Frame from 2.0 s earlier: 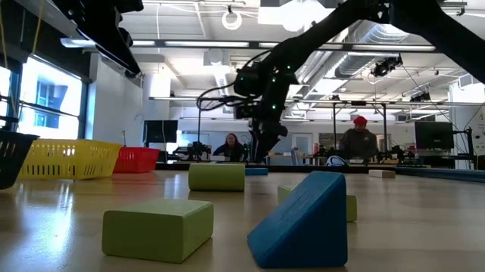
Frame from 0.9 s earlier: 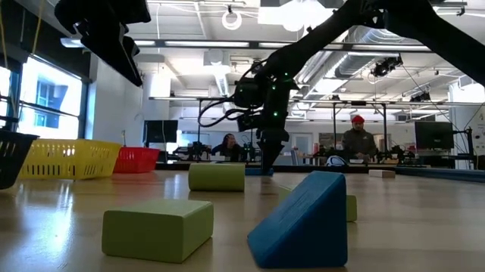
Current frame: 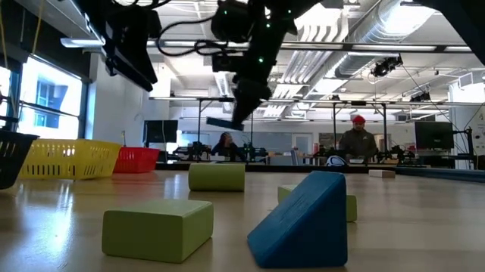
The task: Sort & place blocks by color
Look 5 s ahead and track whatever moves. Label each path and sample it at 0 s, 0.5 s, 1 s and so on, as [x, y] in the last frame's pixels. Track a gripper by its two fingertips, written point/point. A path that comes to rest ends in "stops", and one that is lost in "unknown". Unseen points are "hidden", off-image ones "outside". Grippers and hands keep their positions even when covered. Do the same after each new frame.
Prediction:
flat blue block: [224, 124] [197, 94] [183, 76] [180, 71] [180, 71] [177, 64] [177, 65] [169, 73] [125, 94] [92, 108] hidden
robot's left gripper: [152, 90]/[155, 84] [164, 82]/[169, 72] [172, 77]/[178, 67] [177, 71]/[180, 66] [177, 71]/[179, 66] [179, 70]/[183, 61] [181, 67]/[182, 64] [169, 78]/[170, 75] [121, 97]/[121, 96] [83, 100]/[82, 99] [79, 118]/[78, 118]
robot's right gripper: [233, 127]/[233, 125] [198, 96]/[199, 94] [187, 76]/[188, 74] [187, 76]/[188, 73] [187, 76]/[189, 73] [186, 67]/[188, 64] [188, 66]/[189, 64] [186, 70]/[190, 63] [196, 73]/[201, 66] [220, 73]/[225, 64] [239, 74]/[243, 64]

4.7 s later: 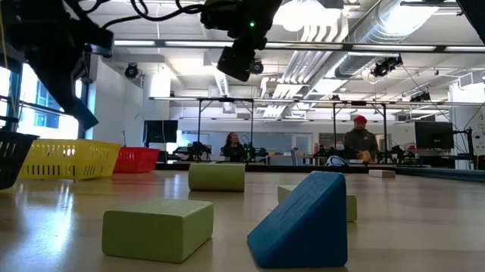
green cylinder block: [217, 177] [217, 177] [217, 177] [217, 177] [217, 177] [217, 177] [210, 178] [199, 160] [180, 128] [161, 96] [149, 78]
robot's left gripper: [74, 112]/[73, 112] [81, 117]/[81, 117] [75, 119]/[74, 118] [75, 119]/[73, 118] [85, 117]/[82, 114] [95, 113]/[93, 109] [98, 111]/[96, 108] [105, 109]/[98, 107] [133, 91]/[124, 89] [148, 78]/[140, 74] [148, 75]/[143, 73]
robot's right gripper: [232, 73]/[236, 63] [240, 79]/[245, 70] [233, 108]/[238, 107] [231, 112]/[234, 116] [220, 124]/[222, 129] [222, 167]/[224, 167] [222, 189]/[224, 188] [208, 169]/[210, 169] [173, 115]/[176, 117] [157, 86]/[160, 88] [157, 85]/[160, 88]

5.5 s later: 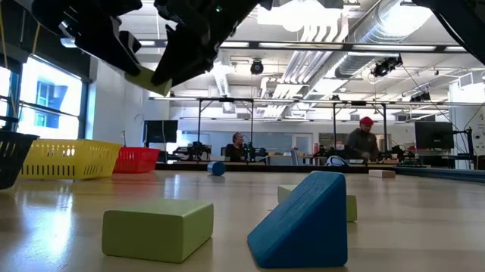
green cylinder block: [149, 79] [142, 103] [139, 113] [136, 124] [134, 138] [132, 150] hidden hidden hidden hidden hidden
robot's left gripper: [145, 78]/[141, 76] [138, 96]/[138, 99] [128, 109]/[132, 111] [130, 121]/[135, 122] [134, 134]/[140, 136] [132, 134]/[141, 136] [143, 120]/[150, 118] [145, 111]/[151, 108] stops
robot's right gripper: [155, 84]/[161, 88] [185, 106]/[193, 108] [193, 111]/[200, 111] [212, 119]/[219, 119] [270, 125]/[274, 118] [292, 116]/[295, 106] [312, 136]/[314, 125] [346, 149]/[345, 137] [370, 145]/[376, 135] [365, 156]/[379, 153] [375, 171]/[391, 169]

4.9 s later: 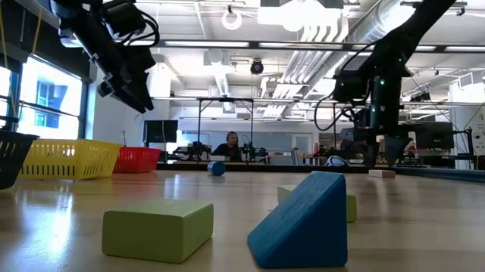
plain wooden block: [382, 174] [383, 174] [356, 169] [317, 141] [270, 99] [259, 58] [237, 28] [207, 45] [200, 50] [188, 60] [128, 86]
robot's left gripper: [144, 111]/[151, 109] [144, 111]/[151, 109] [144, 111]/[151, 109] [144, 111]/[150, 109] [148, 110]/[155, 106] [181, 80]/[183, 69] [196, 54]/[193, 41] [204, 52]/[200, 39] [204, 51]/[202, 41] [199, 59]/[197, 54] [143, 84]/[137, 77]
robot's right gripper: [372, 169]/[387, 167] [379, 177]/[392, 176] [368, 175]/[374, 175] [306, 150]/[310, 153] [268, 99]/[271, 105] [255, 52]/[256, 59] [236, 26]/[238, 33] [204, 47]/[206, 52] [197, 49]/[199, 54] [198, 55]/[203, 65] [200, 62]/[207, 73]

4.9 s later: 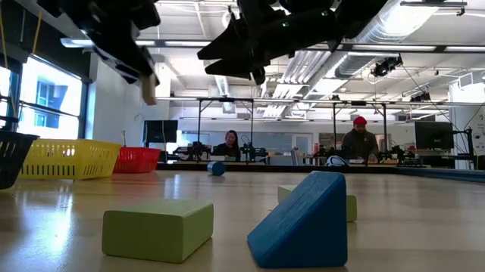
plain wooden block: [149, 85] [48, 87] hidden hidden hidden hidden hidden hidden hidden hidden hidden
robot's left gripper: [158, 84]/[154, 78] [69, 94]/[54, 85] outside outside outside [1, 111]/outside [44, 69]/outside [132, 85]/[115, 84] [153, 93]/[145, 94] [152, 93]/[142, 94] [151, 94]/[140, 95]
robot's right gripper: [199, 58]/[205, 70] [204, 70]/[212, 80] [212, 68]/[221, 76] [208, 75]/[219, 82] [208, 116]/[221, 120] [212, 121]/[224, 125] [210, 135]/[222, 139] [210, 137]/[222, 141] [211, 149]/[224, 153] [214, 171]/[227, 173] [218, 173]/[224, 174]

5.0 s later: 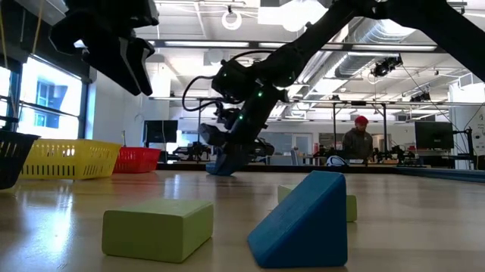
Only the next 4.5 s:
blue cylinder block: [218, 169] [214, 143] [195, 112] [179, 87] [170, 75] [158, 71] [127, 89] [95, 107] [72, 127] [68, 133]
robot's left gripper: [151, 94]/[140, 95] [149, 95]/[138, 99] [155, 92]/[143, 95] [165, 83]/[153, 83] [169, 80]/[158, 80] [170, 77]/[159, 76] [154, 87]/[147, 87] [95, 107]/[87, 109] [70, 124]/[62, 128] [72, 125]/[61, 130]
robot's right gripper: [218, 173]/[224, 174] [215, 145]/[220, 146] [200, 111]/[205, 115] [184, 90]/[189, 96] [176, 77]/[180, 84] [170, 69]/[174, 77] [172, 71]/[178, 83] [177, 76]/[183, 89] [208, 104]/[214, 115] [277, 133]/[280, 139]

